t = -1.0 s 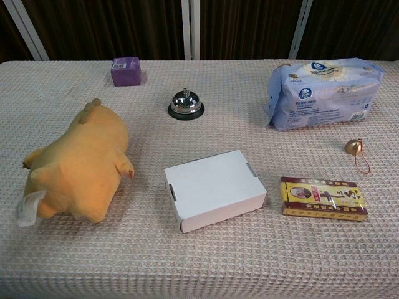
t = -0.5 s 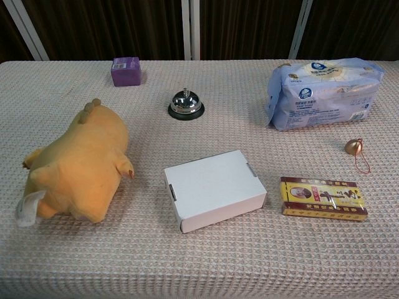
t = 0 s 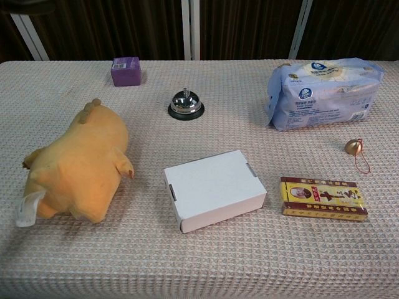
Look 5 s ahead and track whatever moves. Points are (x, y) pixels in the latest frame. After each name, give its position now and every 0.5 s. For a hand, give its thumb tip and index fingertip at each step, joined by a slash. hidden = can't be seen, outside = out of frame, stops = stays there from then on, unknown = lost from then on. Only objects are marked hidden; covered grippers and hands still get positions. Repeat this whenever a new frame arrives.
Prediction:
small brass bell with red cord: (353, 148) (353, 148) (353, 148) (353, 148) (353, 148) (353, 148) (353, 148) (354, 146) (361, 131) (377, 100) (381, 107)
right robot hand: outside outside (394, 151)/(368, 121) (371, 148)/(356, 129) (361, 146)/(351, 135) (361, 145)/(353, 137) (361, 143)/(356, 138) (361, 140)/(358, 137) (370, 124)/(366, 121) (389, 92)/(385, 88) (392, 99)/(388, 95)

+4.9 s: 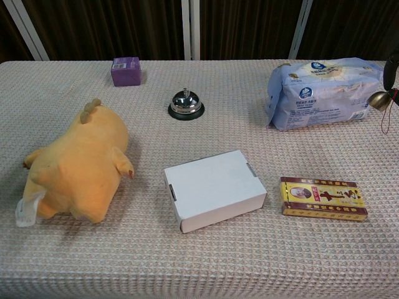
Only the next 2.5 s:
small brass bell with red cord: (380, 101) (386, 132) (381, 166) (381, 169) stops
right robot hand: (391, 92)/(388, 88) (395, 125)/(391, 121) (389, 159)/(385, 156) (395, 149)/(376, 123) (398, 143)/(372, 104) outside

